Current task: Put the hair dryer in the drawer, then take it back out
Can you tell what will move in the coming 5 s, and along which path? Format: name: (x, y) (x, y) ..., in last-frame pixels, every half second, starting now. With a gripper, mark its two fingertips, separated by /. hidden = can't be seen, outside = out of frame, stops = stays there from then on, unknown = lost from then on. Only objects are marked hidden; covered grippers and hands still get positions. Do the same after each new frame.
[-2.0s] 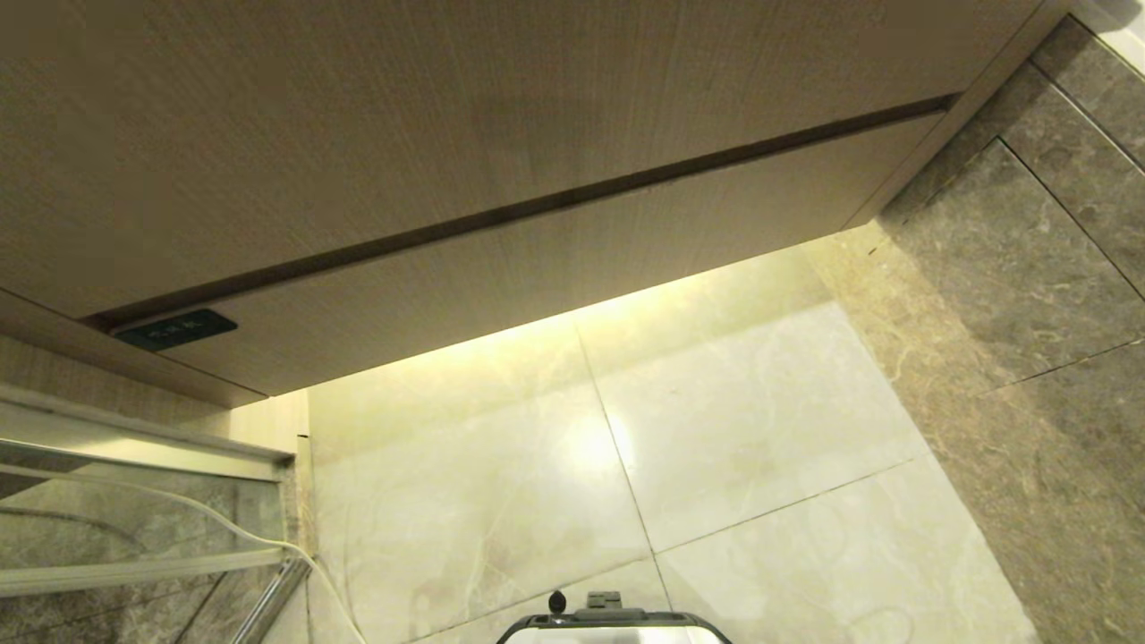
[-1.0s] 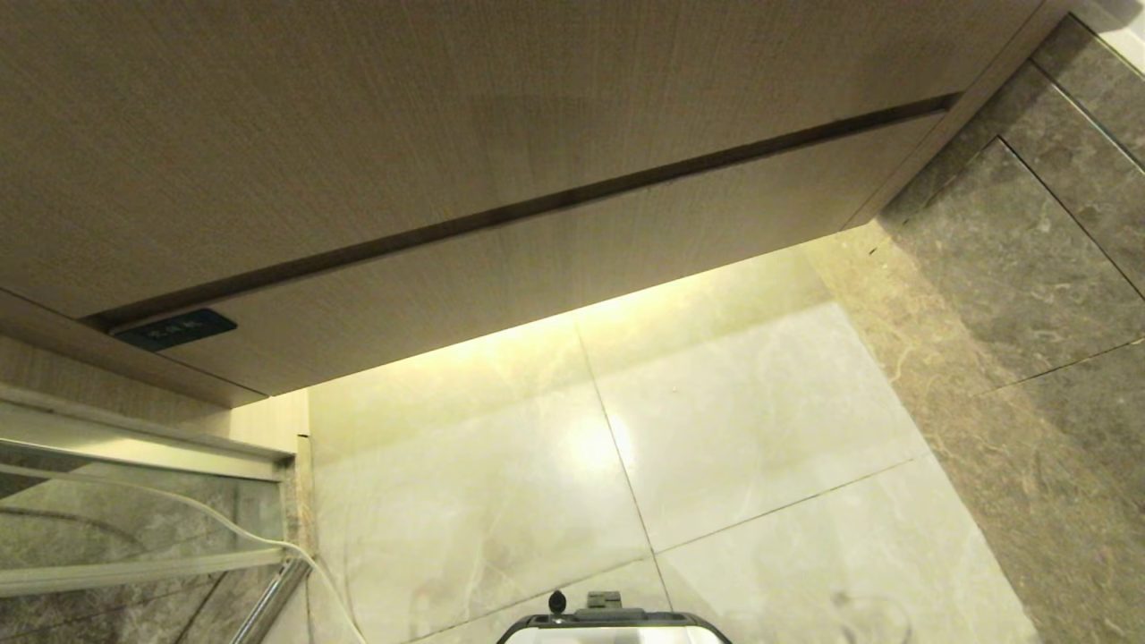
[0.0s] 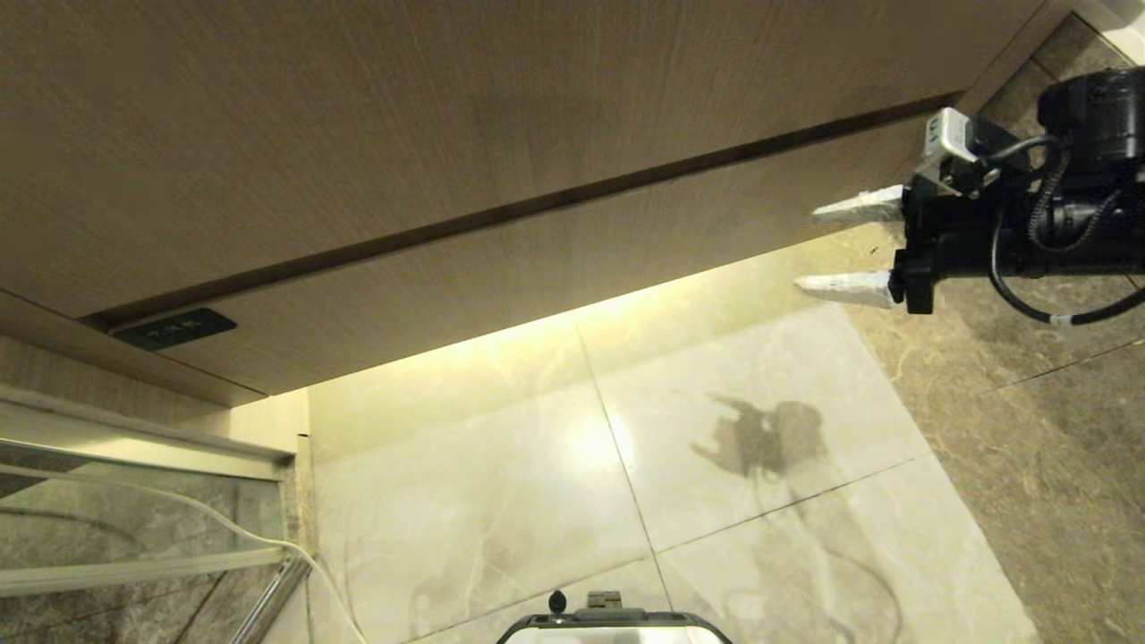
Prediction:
robot's right gripper: (795, 284)/(813, 216) (744, 253)/(760, 173) (718, 230)/(737, 149) (708, 236)/(728, 156) (703, 234)/(725, 154) (700, 257)/(720, 184) (707, 250)/(731, 186) (718, 241)/(737, 156) (703, 247)/(717, 158) (690, 254)/(704, 169) (685, 247)/(702, 163)

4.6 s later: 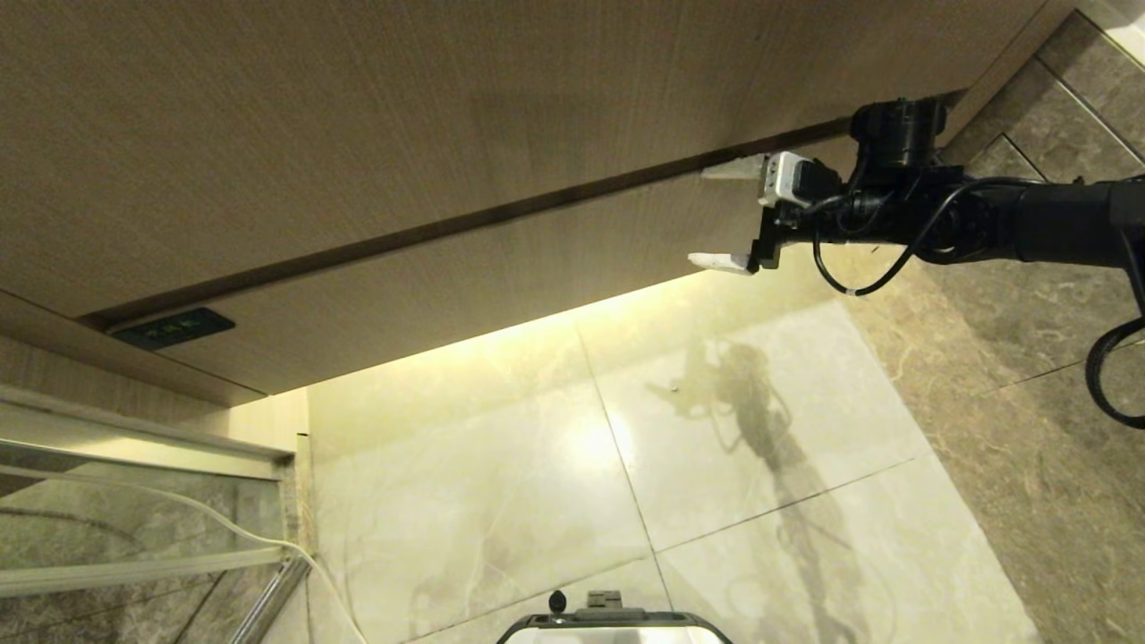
wooden drawer: (558, 247) (558, 247) (558, 247) (558, 247) (558, 247) (558, 247) (559, 251) (560, 256) (561, 263) (565, 300) (568, 320)
robot's right gripper: (689, 253)/(703, 168) (686, 246)/(703, 161) (688, 247)/(706, 165) (692, 277)/(708, 204) (693, 252)/(712, 175) (691, 218)/(718, 134) (692, 227)/(720, 150) (694, 271)/(716, 204) (696, 269)/(721, 209) (709, 298)/(731, 242) (739, 319)/(759, 265)

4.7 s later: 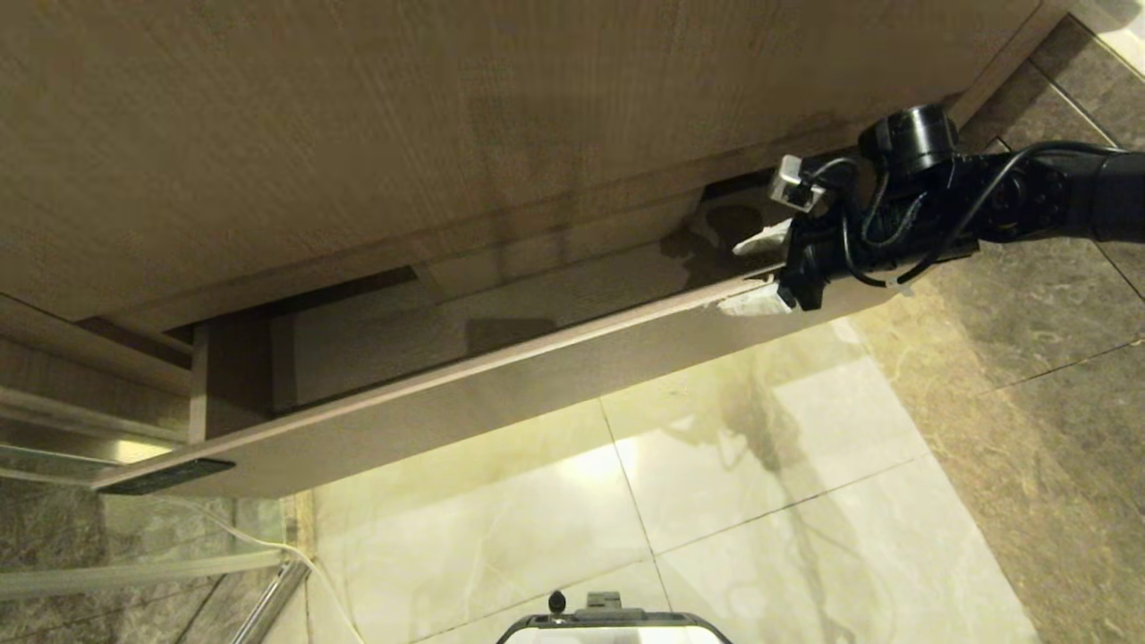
wooden drawer: (567, 317) (568, 322) (573, 335) (582, 358) (595, 391) (605, 414) (608, 420) (610, 420) (535, 431) (548, 433) (600, 430)
robot's right gripper: (716, 303)/(737, 246) (781, 320)/(804, 276) (900, 263)/(938, 242) (1023, 262)/(1025, 262) (1137, 540)/(1140, 539) outside outside stops

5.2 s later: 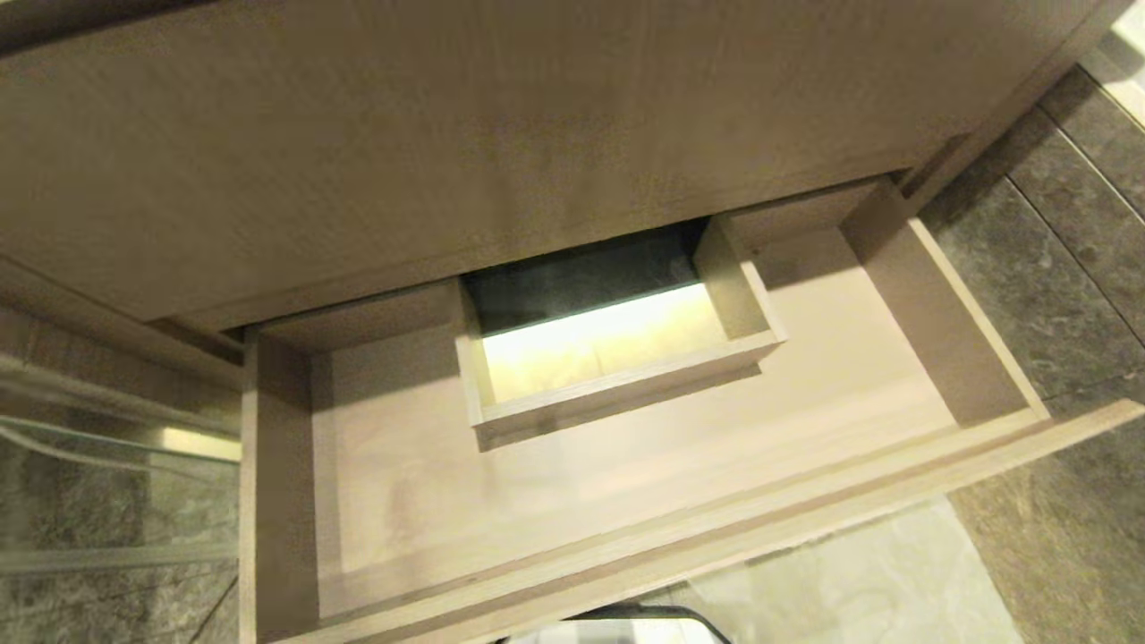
wooden drawer: (635, 426) (697, 423) (689, 429) (684, 434) (678, 443) (672, 450) (670, 462) (673, 481) (676, 510) (680, 554) (689, 598)
white hair dryer: hidden hidden hidden hidden (988, 9) (969, 29) (962, 59) (973, 85) (991, 120) (1024, 176) (1057, 233)

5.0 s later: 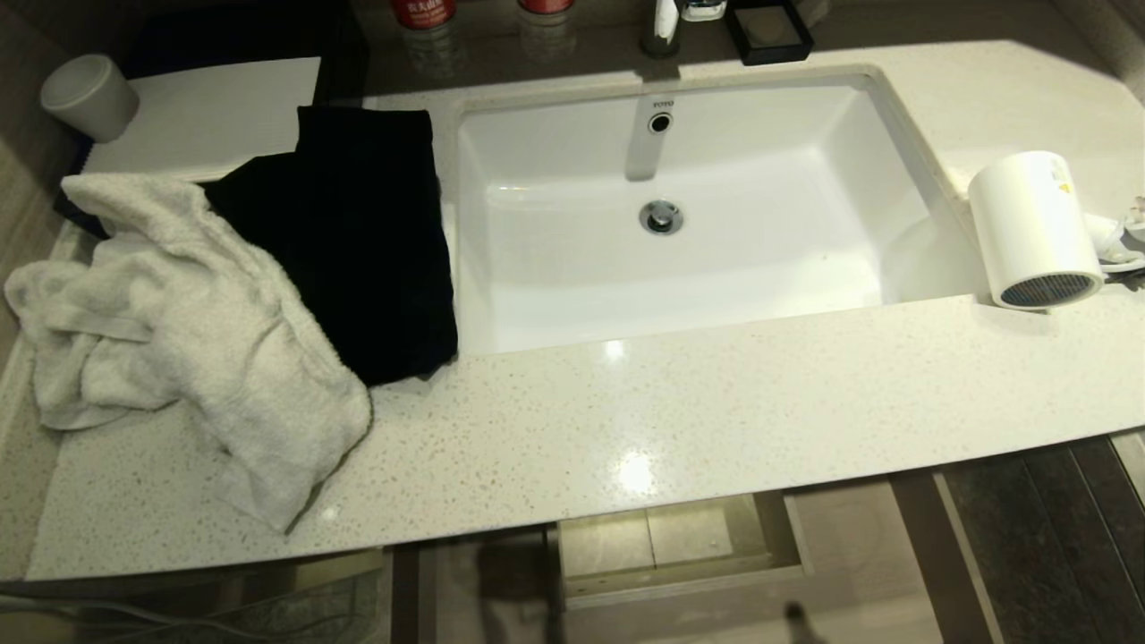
robot's right gripper: outside outside outside outside outside outside outside (1135, 282)/(1136, 280) (1133, 285)/(1134, 271) (1132, 307)/(1132, 241) (1127, 310)/(1123, 217)

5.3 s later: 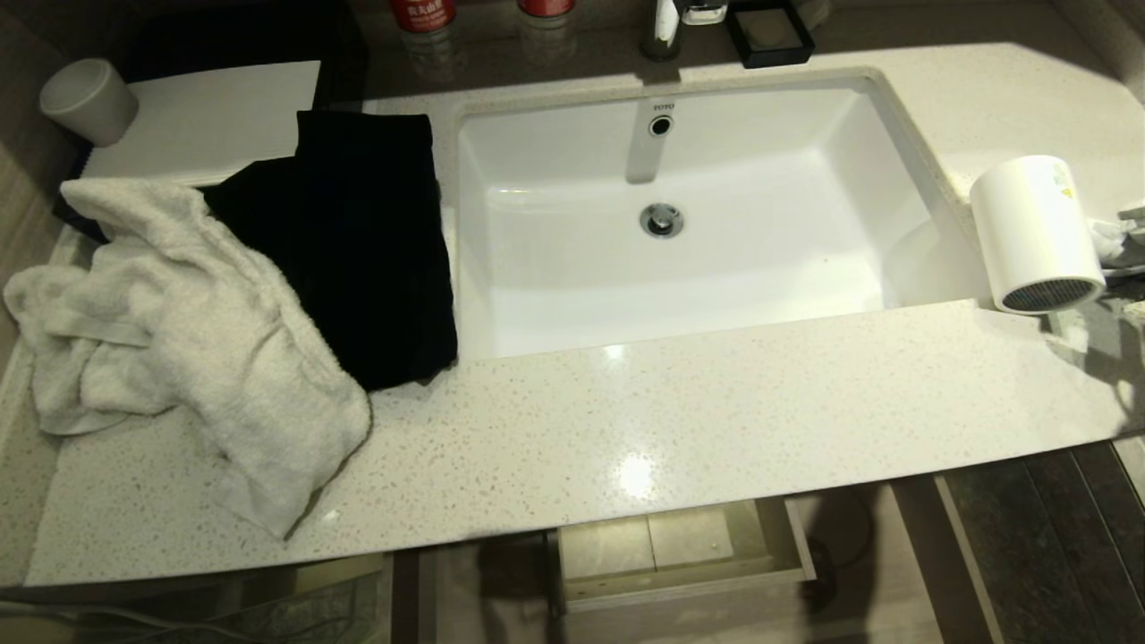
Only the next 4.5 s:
robot's right gripper: (1126, 315)/(1120, 216) (1125, 321)/(1121, 221) (1105, 324)/(1102, 230) (1125, 326)/(1117, 227) outside outside outside outside outside (1135, 355)/(1134, 263)

